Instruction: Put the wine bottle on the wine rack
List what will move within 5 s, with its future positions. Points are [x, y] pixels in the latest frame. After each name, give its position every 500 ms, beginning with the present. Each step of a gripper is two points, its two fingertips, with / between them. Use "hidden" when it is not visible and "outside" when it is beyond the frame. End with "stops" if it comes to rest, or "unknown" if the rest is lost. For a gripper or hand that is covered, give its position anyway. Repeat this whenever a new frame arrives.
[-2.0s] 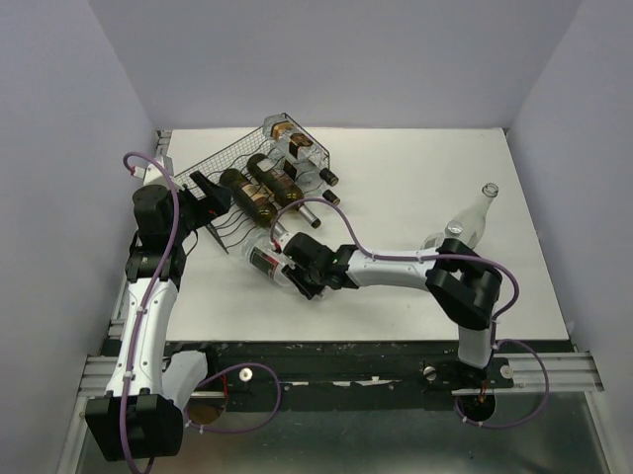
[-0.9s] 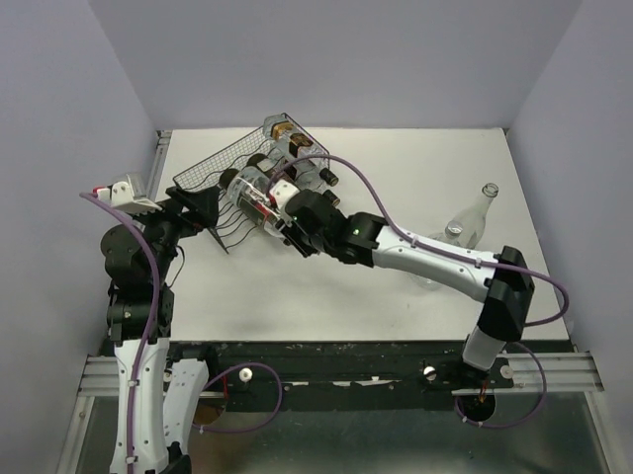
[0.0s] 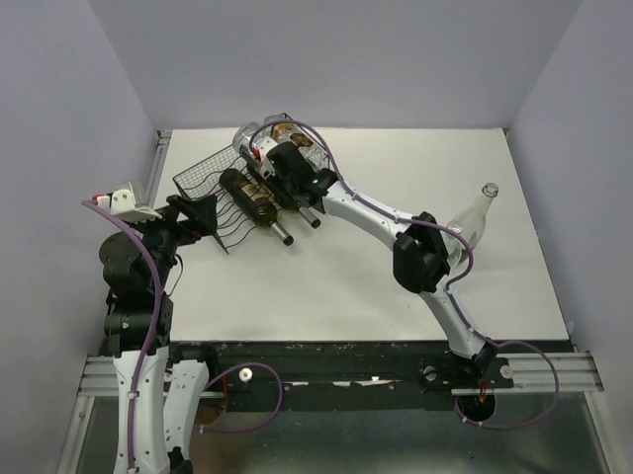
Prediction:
tall clear wine bottle: [470, 224] [470, 224] [470, 224] [470, 224] [470, 224] [470, 224] [470, 224] [470, 224] [452, 223] [409, 217] [369, 236]
robot's left gripper: [179, 202]/[213, 193] [173, 203]/[207, 193] [174, 204]/[208, 194] [178, 203]/[211, 194] [201, 194]/[232, 190] [206, 192]/[236, 188] [208, 189]/[238, 185] [208, 186]/[237, 182] [210, 186]/[238, 182] [214, 187]/[242, 184] [268, 193]/[287, 201]
robot's right gripper: [288, 186]/[295, 178] [285, 183]/[292, 174] [275, 180]/[295, 162] [285, 147]/[316, 127] [392, 175]/[433, 167] [468, 192]/[509, 203] [479, 194]/[499, 202] [476, 192]/[492, 197] [470, 189]/[482, 193] [427, 175]/[437, 177] [386, 185]/[395, 187]

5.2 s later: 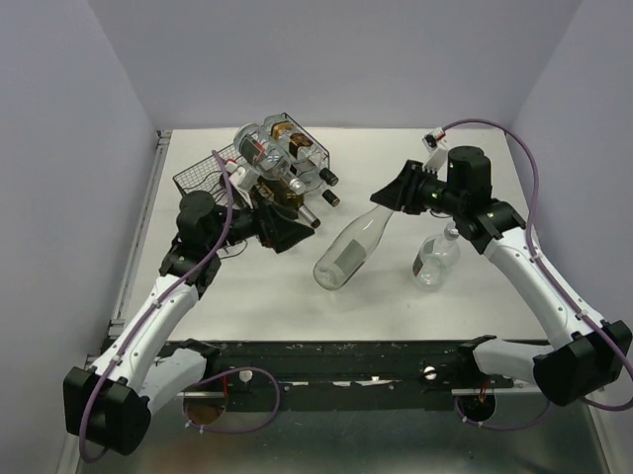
tall clear wine bottle: [354, 246] [360, 255] [364, 258] [368, 259] [374, 259] [374, 255] [367, 249] [361, 255] [356, 260] stops
robot's left gripper: [298, 213]/[313, 228] [349, 252]/[354, 275] [363, 259]/[364, 283] [371, 252]/[371, 277] [392, 267]/[383, 286] [392, 255]/[389, 280] [342, 241]/[355, 269] [318, 231]/[325, 266] [333, 232]/[327, 265] [348, 224]/[336, 253] [345, 222]/[333, 251]
robot's right gripper: [374, 196]/[381, 197] [379, 205]/[385, 204] [377, 207]/[383, 206] [378, 195]/[383, 194] [378, 198]/[381, 193] [386, 196]/[393, 190] [398, 209]/[417, 200] [399, 226]/[421, 219] [397, 250]/[416, 237] [370, 280]/[388, 267] [361, 288]/[379, 277]

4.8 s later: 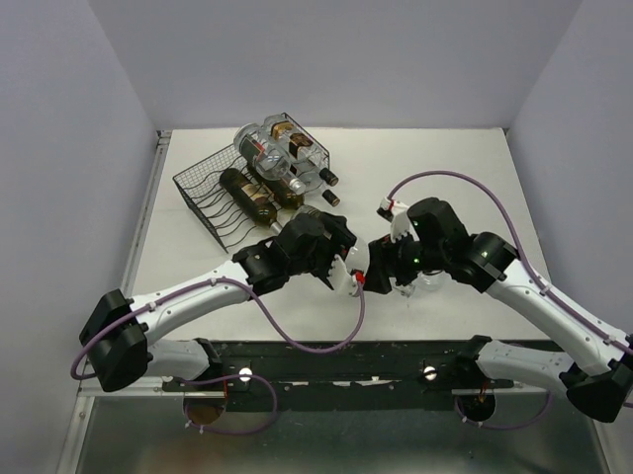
tall clear wine bottle: [354, 256] [352, 258] [351, 259] [350, 259] [348, 261] [344, 263] [341, 266] [339, 265] [337, 265] [306, 272] [280, 264]
robot's left gripper: [346, 221]/[334, 251] [344, 225]/[331, 254] [343, 228]/[329, 258] [343, 228]/[329, 257] [337, 231]/[324, 264] [333, 236]/[322, 269] [333, 249]/[321, 284] [333, 256]/[321, 292] [300, 203]/[317, 243] [210, 175]/[258, 192] [190, 183]/[239, 194]
robot's right gripper: [362, 286]/[381, 274] [362, 293]/[379, 284] [364, 292]/[374, 286] [365, 292]/[376, 286] [363, 292]/[373, 285] [362, 295]/[372, 287] [370, 304]/[377, 293] [376, 303]/[384, 293] [367, 305]/[375, 297] [335, 312]/[344, 304] [301, 296]/[310, 289]

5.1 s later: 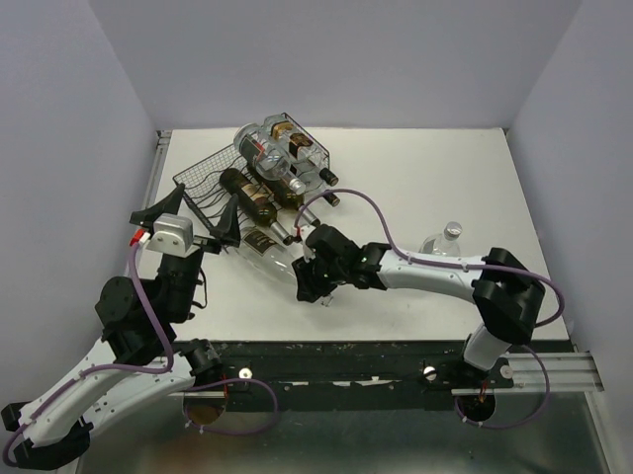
tall clear wine bottle: [274, 260] [264, 254] [259, 249] [246, 234] [229, 217] [222, 212] stops
robot's left gripper: [187, 183]/[237, 194] [186, 185]/[236, 195] [189, 184]/[238, 195] [191, 182]/[240, 193] [197, 182]/[246, 194] [203, 184]/[250, 197] [208, 184]/[255, 198] [204, 178]/[252, 193] [217, 171]/[264, 191] [232, 172]/[277, 193] [262, 174]/[303, 197]
robot's right gripper: [298, 297]/[307, 289] [286, 291]/[295, 284] [279, 286]/[289, 278] [262, 274]/[272, 268] [240, 259]/[251, 254] [232, 254]/[243, 249] [222, 246]/[242, 239] [222, 230]/[246, 222] [299, 186]/[332, 180] [425, 195]/[467, 197] [436, 229]/[472, 232]

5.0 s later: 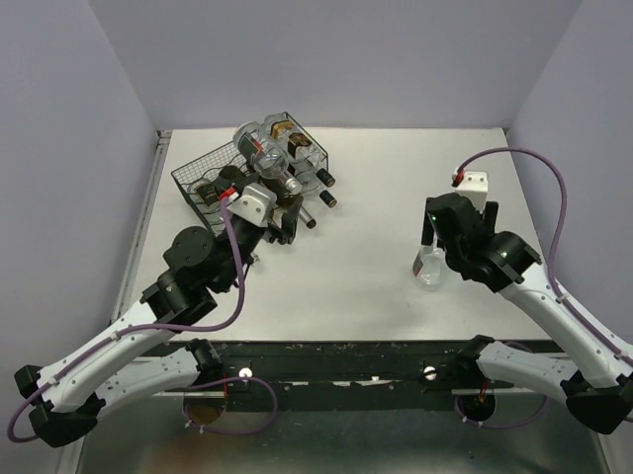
wide clear bottle with silver cap: [437, 257] [438, 257] [433, 256] [382, 250] [350, 256] [325, 263] [319, 264] [320, 260] [316, 259] [312, 258] [315, 253]
robot's left gripper: [261, 174]/[302, 197] [266, 174]/[306, 196] [267, 174]/[307, 196] [300, 190]/[335, 213] [301, 221]/[334, 238] [297, 235]/[329, 247] [292, 237]/[325, 247] [280, 235]/[314, 242] [270, 231]/[305, 237] [262, 229]/[298, 235] [252, 224]/[289, 227]
robot's right gripper: [436, 225]/[474, 229] [444, 238]/[461, 240] [438, 235]/[452, 236] [397, 230]/[407, 233] [366, 247]/[372, 248] [353, 264]/[358, 264] [336, 302]/[343, 300] [337, 304]/[348, 301] [328, 292]/[342, 285] [327, 292]/[337, 285] [340, 295]/[350, 289]

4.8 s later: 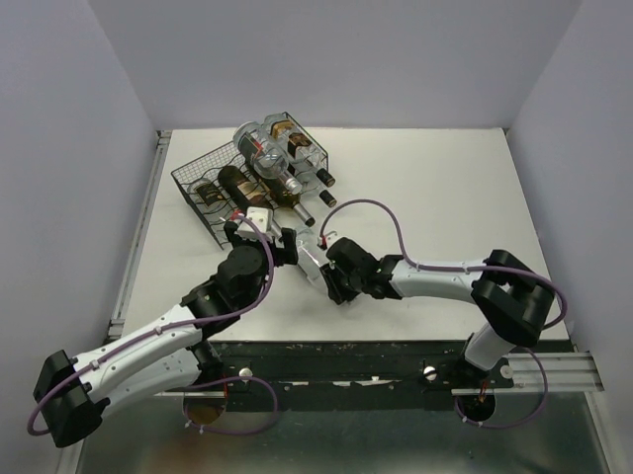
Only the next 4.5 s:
wide clear bottle with silver cap: [314, 259] [317, 245] [320, 232] [270, 195] [228, 171] [234, 170] stops
robot's left gripper: [257, 226]/[293, 230] [243, 221]/[281, 223] [202, 210]/[241, 210] [179, 223]/[217, 224] [172, 230]/[212, 228] [167, 232]/[206, 230] [167, 232]/[206, 230] [170, 232]/[209, 230] [169, 249]/[207, 253] [162, 261]/[200, 266]
robot's right gripper: [332, 293]/[341, 287] [356, 299]/[365, 293] [342, 277]/[352, 272] [266, 220]/[277, 215] [246, 205]/[255, 200] [249, 205]/[259, 200] [240, 197]/[260, 188] [252, 173]/[281, 161] [359, 196]/[395, 185] [425, 225]/[465, 218]

